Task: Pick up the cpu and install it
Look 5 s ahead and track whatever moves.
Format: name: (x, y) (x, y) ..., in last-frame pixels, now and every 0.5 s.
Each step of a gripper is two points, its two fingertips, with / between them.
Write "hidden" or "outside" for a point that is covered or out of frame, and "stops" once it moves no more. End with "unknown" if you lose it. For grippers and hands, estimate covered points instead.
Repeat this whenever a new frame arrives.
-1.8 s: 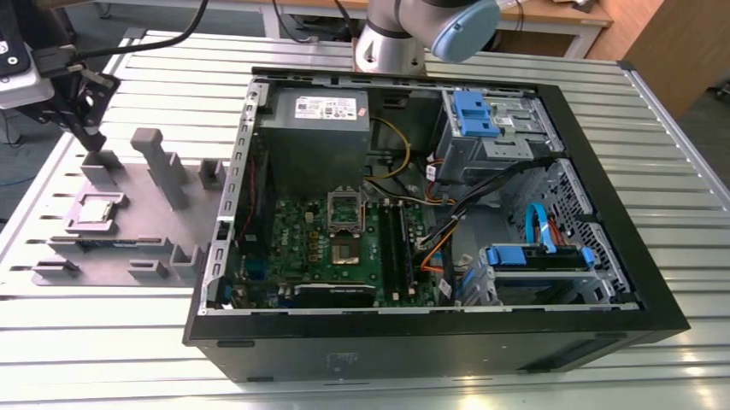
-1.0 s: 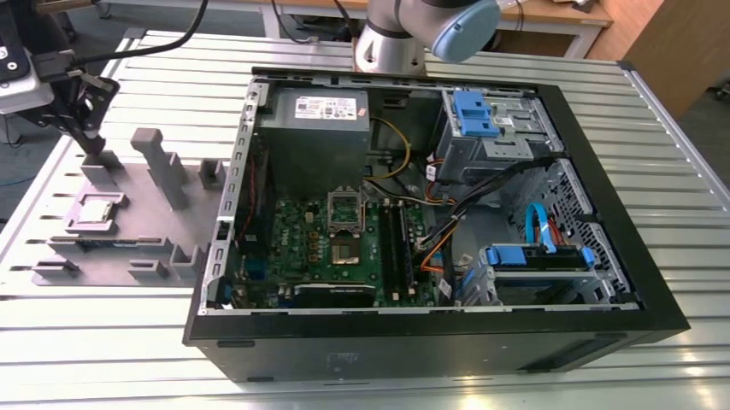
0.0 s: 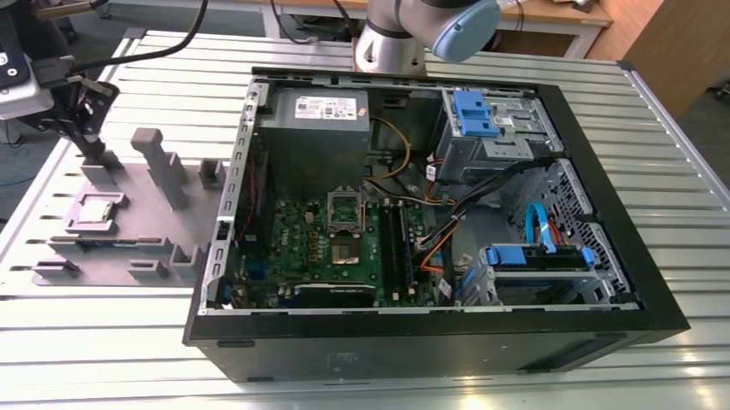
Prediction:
gripper: (103, 164)/(103, 164) (103, 166)/(103, 166) (103, 168)/(103, 168) (103, 170)/(103, 170) (103, 171)/(103, 171) (103, 173)/(103, 173) (104, 175)/(103, 175) (104, 177)/(103, 177) (104, 179)/(103, 179) stops

